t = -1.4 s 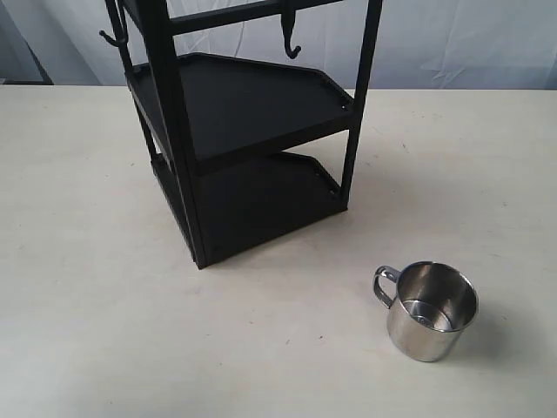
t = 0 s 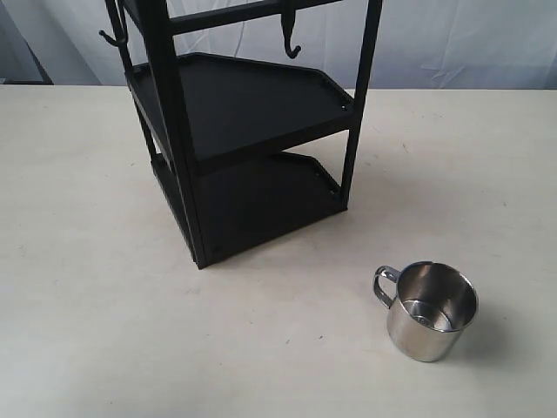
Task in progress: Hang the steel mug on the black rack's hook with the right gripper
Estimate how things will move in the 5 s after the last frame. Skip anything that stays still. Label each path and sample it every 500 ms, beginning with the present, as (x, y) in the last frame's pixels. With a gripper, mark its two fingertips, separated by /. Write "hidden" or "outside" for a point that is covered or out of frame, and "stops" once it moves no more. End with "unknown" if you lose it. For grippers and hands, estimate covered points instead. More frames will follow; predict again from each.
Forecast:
steel mug: (429, 310) (429, 310) (429, 310) (429, 310) (429, 310) (376, 275) (327, 225) (315, 148) (327, 115) (307, 89) (302, 109)
robot's right gripper: outside outside outside (461, 247)/(502, 251) (443, 270)/(480, 273) (452, 281)/(454, 281) (367, 226)/(368, 225) (367, 122)/(367, 122) (364, 125)/(365, 126) (346, 102)/(347, 103) (338, 135)/(338, 136)

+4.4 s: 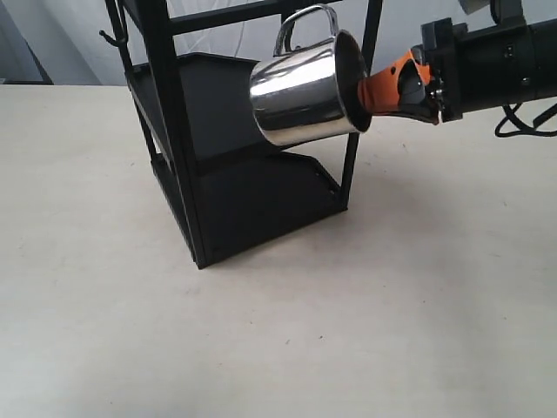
steel mug: (308, 84) (302, 109) (303, 110) (302, 106) (305, 103) (312, 103) stops
robot's right gripper: (353, 102)/(354, 103) (338, 135)/(338, 136) (338, 136)/(339, 138) (337, 146)/(355, 165) (346, 162)/(364, 178) (397, 189)/(405, 192) (411, 194)/(412, 194) (403, 98)/(405, 99) (541, 211)/(544, 212) outside outside

